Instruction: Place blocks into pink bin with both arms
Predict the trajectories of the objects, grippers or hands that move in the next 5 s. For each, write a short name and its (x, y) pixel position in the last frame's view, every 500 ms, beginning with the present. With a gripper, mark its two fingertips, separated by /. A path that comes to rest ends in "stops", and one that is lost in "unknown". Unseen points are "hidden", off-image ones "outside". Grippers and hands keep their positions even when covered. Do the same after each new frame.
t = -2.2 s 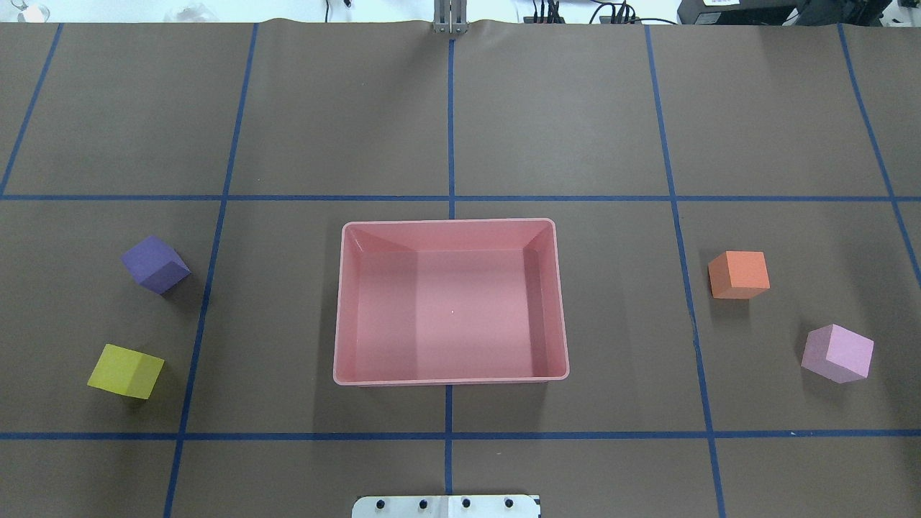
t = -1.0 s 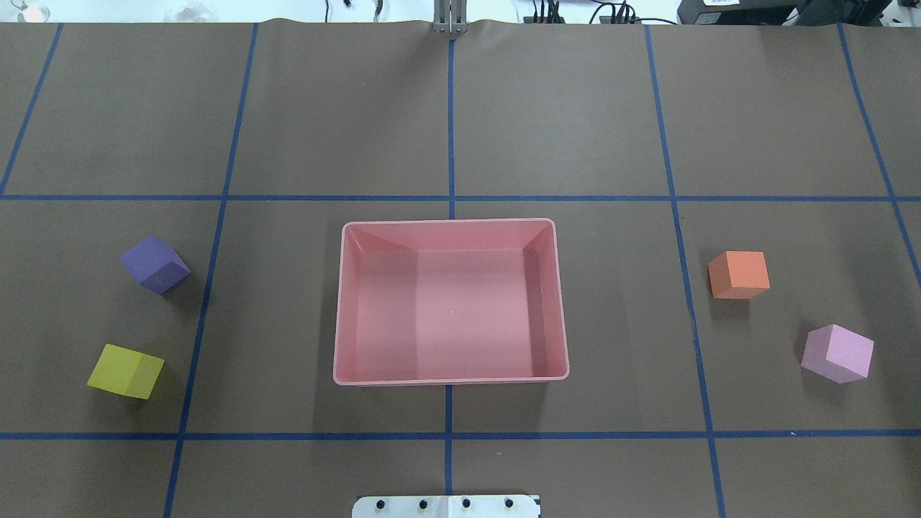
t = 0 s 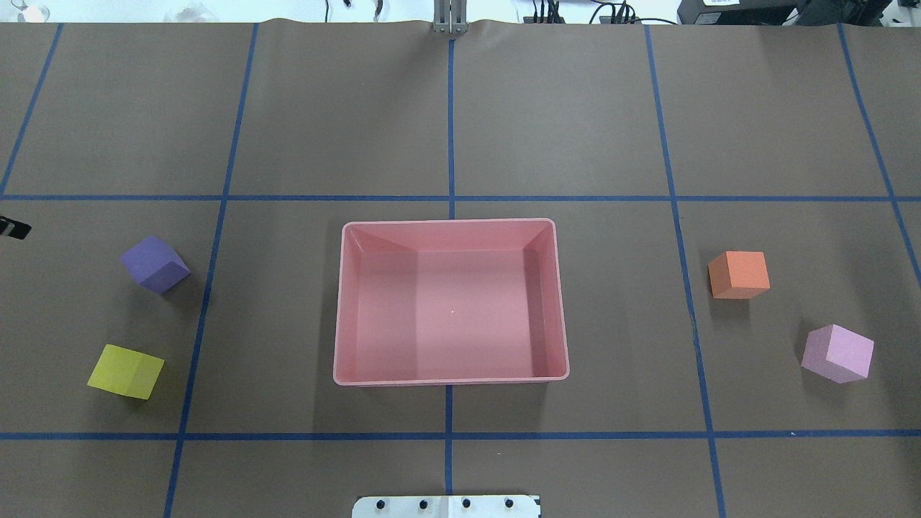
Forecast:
purple block: (155, 266) (155, 266) (155, 266) (155, 266) (159, 265) (180, 266) (261, 254) (342, 241) (436, 320) stops
robot's left gripper: outside/(25, 232) (100, 221)/(128, 251) (130, 236)/(159, 269) (135, 246)/(166, 279) (141, 259)/(171, 292) (165, 261)/(185, 282) (218, 236)/(244, 251) (352, 254)/(385, 258) (409, 309)/(458, 314) (407, 314)/(463, 320) (403, 315)/(460, 321)
robot's right gripper: outside outside outside outside outside outside outside outside outside (842, 231)/(896, 240) (735, 256)/(787, 261)

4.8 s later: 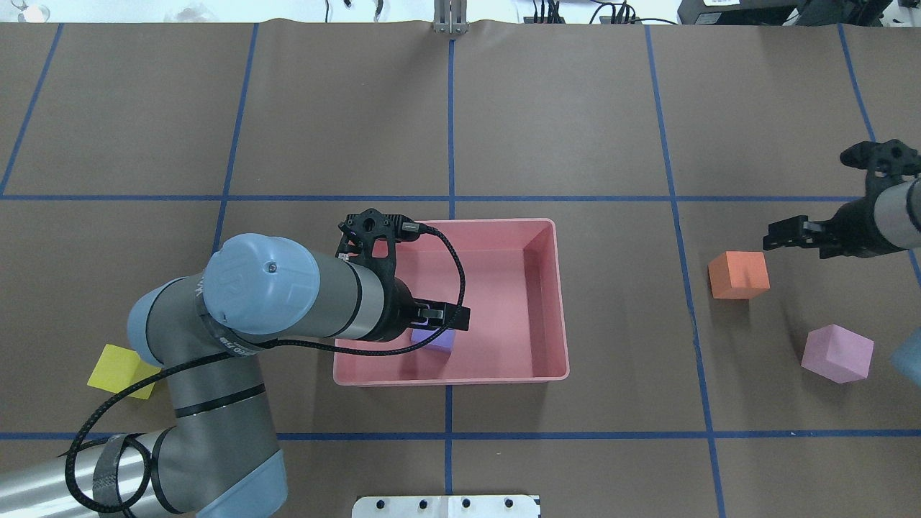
orange block: (738, 275) (738, 275) (732, 270) (723, 263) (657, 270) (570, 284) (493, 298) (479, 302) stops
yellow block: (127, 371) (127, 371) (127, 371) (127, 371) (127, 371) (127, 371) (127, 371) (127, 371) (127, 371) (127, 371) (147, 363)
robot's left gripper: (405, 315)/(461, 321) (403, 315)/(459, 321) (402, 316)/(458, 322) (379, 308)/(434, 318) (234, 270)/(279, 292) (84, 263)/(127, 290) (6, 288)/(52, 315) (31, 307)/(82, 323) (72, 342)/(123, 357) (89, 360)/(140, 375) (107, 364)/(155, 378)
robot's right gripper: (772, 243)/(825, 251) (718, 269)/(770, 271) (711, 279)/(761, 280) (709, 270)/(743, 272) (663, 237)/(700, 246) (563, 241)/(601, 257) (490, 265)/(549, 290) (523, 247)/(584, 267) (592, 238)/(657, 248) (649, 226)/(715, 231) (722, 220)/(789, 215)

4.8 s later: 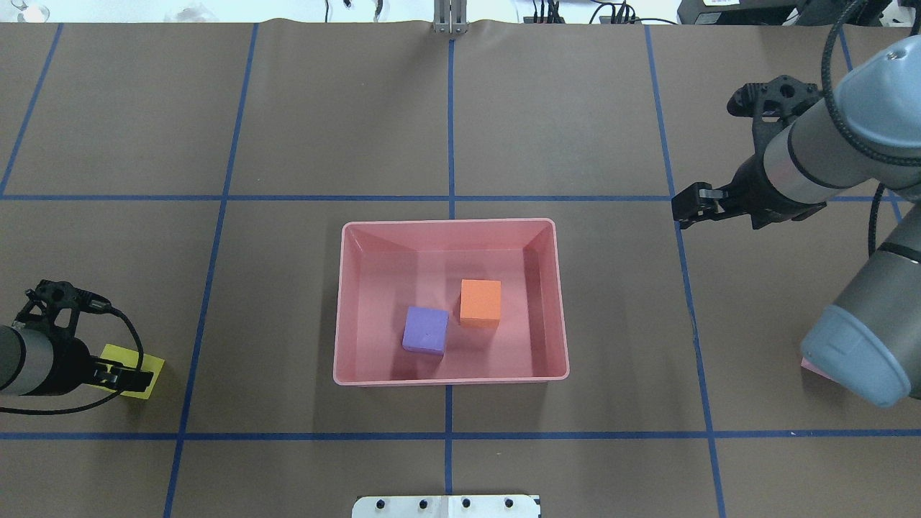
yellow block: (127, 371) (172, 354) (217, 336) (292, 314) (420, 287) (437, 288) stops
pink block: (838, 354) (838, 354) (838, 354) (838, 354) (838, 354) (838, 354) (838, 354) (838, 354) (833, 351) (812, 332) (750, 290)
robot's left gripper: (96, 363)/(147, 378) (127, 363)/(159, 373) (180, 342)/(212, 351) (318, 294)/(357, 296) (391, 265)/(452, 257) (392, 264)/(458, 255) (392, 266)/(457, 257) (389, 265)/(454, 256) (374, 264)/(438, 260) (257, 239)/(315, 257) (91, 187)/(143, 222)
robot's right gripper: (683, 222)/(750, 223) (771, 218)/(838, 210) (821, 241)/(883, 230) (851, 275)/(911, 266) (847, 270)/(906, 274) (832, 296)/(888, 310) (827, 327)/(883, 344) (817, 340)/(873, 359) (813, 344)/(856, 357) (795, 323)/(830, 336) (742, 274)/(777, 290)

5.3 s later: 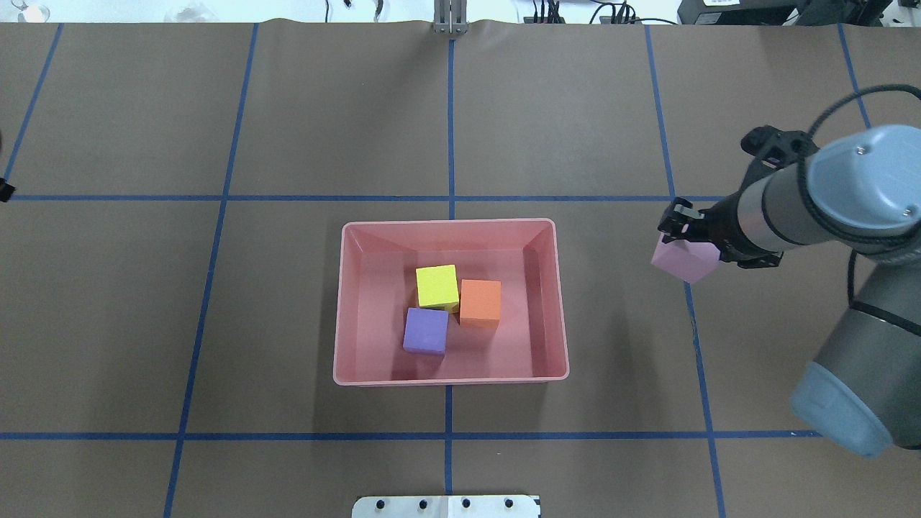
pink block: (685, 255) (619, 292) (554, 329) (520, 345) (513, 344) stops
robot's left gripper: outside/(5, 195) outside outside outside outside outside outside outside outside outside outside
robot's right gripper: (668, 238)/(706, 255) (563, 248)/(604, 266) (517, 303)/(559, 319) (535, 266)/(600, 287) (660, 177)/(731, 185) (882, 140)/outside outside outside outside stops

